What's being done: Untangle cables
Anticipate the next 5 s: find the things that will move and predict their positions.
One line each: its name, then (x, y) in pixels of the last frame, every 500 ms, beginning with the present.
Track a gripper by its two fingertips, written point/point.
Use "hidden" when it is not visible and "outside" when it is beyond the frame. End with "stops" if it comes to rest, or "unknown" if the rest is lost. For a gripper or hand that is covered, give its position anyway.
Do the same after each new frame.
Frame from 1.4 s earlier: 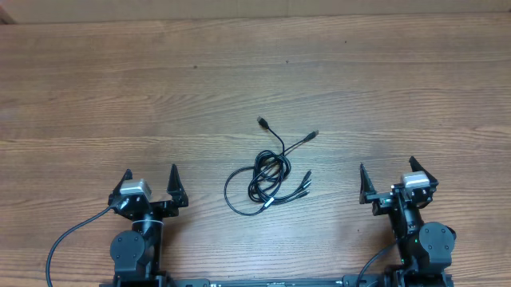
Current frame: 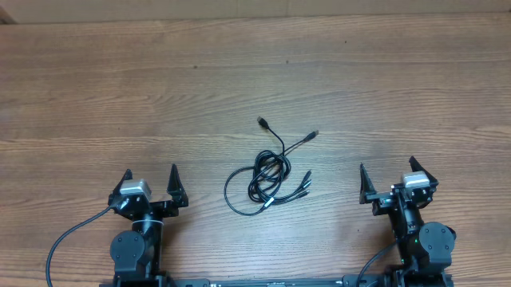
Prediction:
robot's left gripper: (133, 171)/(174, 166) (133, 171)/(174, 166) (134, 170)/(175, 166) (135, 175)/(177, 172) (134, 174)/(177, 172) (144, 170)/(185, 170) (137, 172)/(181, 172) (132, 175)/(175, 169) (142, 154)/(186, 152) (183, 147)/(223, 158) (185, 149)/(224, 160)

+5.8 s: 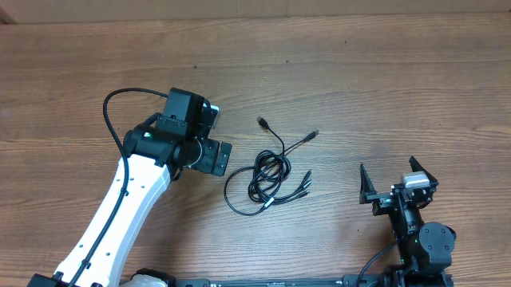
robot's left gripper: (186, 148)/(224, 158) (187, 145)/(225, 156) (187, 145)/(225, 156) (188, 147)/(225, 157) (193, 147)/(229, 157) (200, 147)/(236, 158) (222, 154)/(257, 170) (239, 161)/(272, 182) (241, 155)/(273, 177) stops

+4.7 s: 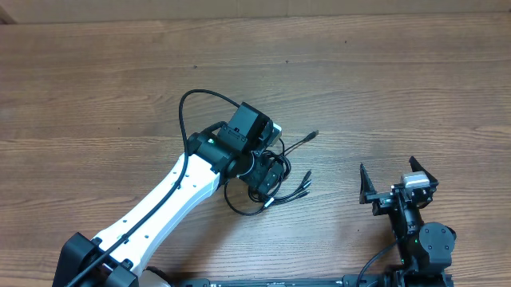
tangled black cable bundle: (270, 175) (270, 175) (270, 175) (270, 175) (270, 175) (270, 175) (270, 175) (270, 175) (272, 172) (286, 145) (283, 158)
robot's left gripper: (241, 154)/(274, 176) (242, 153)/(274, 175) (242, 153)/(274, 175) (242, 152)/(275, 174) (240, 157)/(272, 178) (245, 167)/(276, 192) (246, 169)/(275, 194) (262, 179)/(268, 184) (268, 172)/(269, 172) (281, 144)/(281, 144) (278, 158)/(279, 158)

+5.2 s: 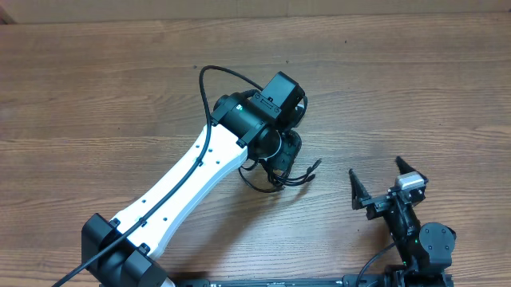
tangled black cable bundle: (282, 162) (294, 156) (310, 143) (313, 143) (306, 139) (309, 146) (309, 144) (317, 147) (327, 165) stops
robot's left gripper: (281, 158)/(282, 158) (287, 151)/(287, 151) (299, 137)/(299, 137) (303, 138)/(303, 139) (299, 135)/(299, 135) (298, 139)/(298, 139) (296, 125)/(296, 125) (304, 130)/(303, 130) (318, 146)/(317, 146) (321, 148)/(321, 148) (323, 147)/(323, 147)
robot's right gripper: (352, 170)/(394, 158) (343, 177)/(368, 168) (335, 182)/(364, 172) (325, 187)/(351, 163) (341, 175)/(376, 162) (334, 178)/(366, 160) (330, 177)/(359, 162) (341, 161)/(369, 162) (352, 154)/(367, 154) (342, 160)/(353, 156) (347, 161)/(347, 161)

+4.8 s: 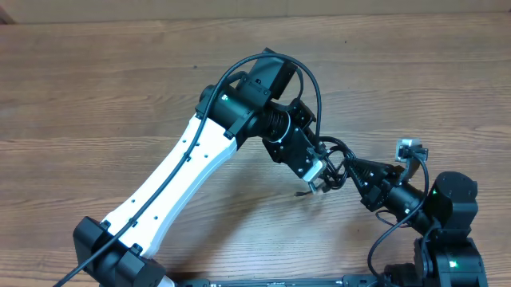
tangled black cable bundle: (329, 165) (331, 163) (335, 162) (341, 162) (342, 162) (320, 156) (316, 154) (317, 154) (319, 156) (305, 153) (333, 147)
robot's left gripper: (323, 147)/(323, 147) (322, 148)/(322, 148) (312, 166)/(312, 166) (311, 162)/(311, 162) (307, 159)/(307, 159) (303, 144)/(304, 145) (307, 138)/(307, 138) (307, 138)/(307, 138) (310, 140)/(310, 140) (298, 132)/(298, 132) (327, 135)/(327, 136)
robot's right gripper: (346, 161)/(347, 161) (352, 157)/(352, 157) (367, 145)/(367, 145) (371, 150)/(371, 150) (384, 155)/(384, 155) (385, 172)/(385, 172) (382, 167)/(388, 180) (377, 158)/(392, 188) (377, 159)/(392, 190) (376, 161)/(391, 192) (361, 157)/(377, 182)

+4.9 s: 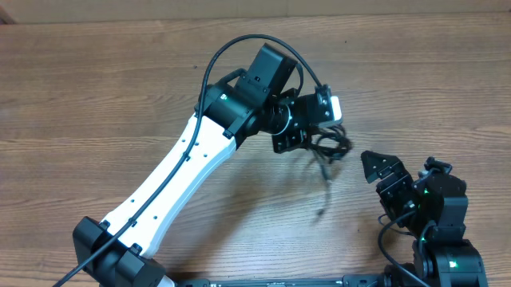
tangled black cable bundle: (328, 151) (351, 133) (282, 94) (301, 110) (317, 125) (323, 130) (326, 132) (307, 129) (280, 107) (271, 116) (292, 128)
robot's left gripper: (318, 132)/(318, 132) (347, 111)/(347, 111) (280, 59)/(280, 59) (292, 66)/(292, 66) (319, 82)/(319, 82) (321, 94)/(321, 94) (326, 98)/(326, 98) (306, 76)/(307, 76) (264, 60)/(264, 60) (281, 79)/(281, 79) (302, 102)/(302, 102)
robot's right gripper: (364, 156)/(380, 182) (359, 159)/(375, 185) (363, 158)/(380, 184) (333, 162)/(354, 152) (310, 164)/(328, 153) (304, 154)/(320, 145) (310, 151)/(312, 150) (306, 169)/(307, 169) (302, 173)/(311, 169) (302, 167)/(317, 164) (319, 137)/(331, 155)

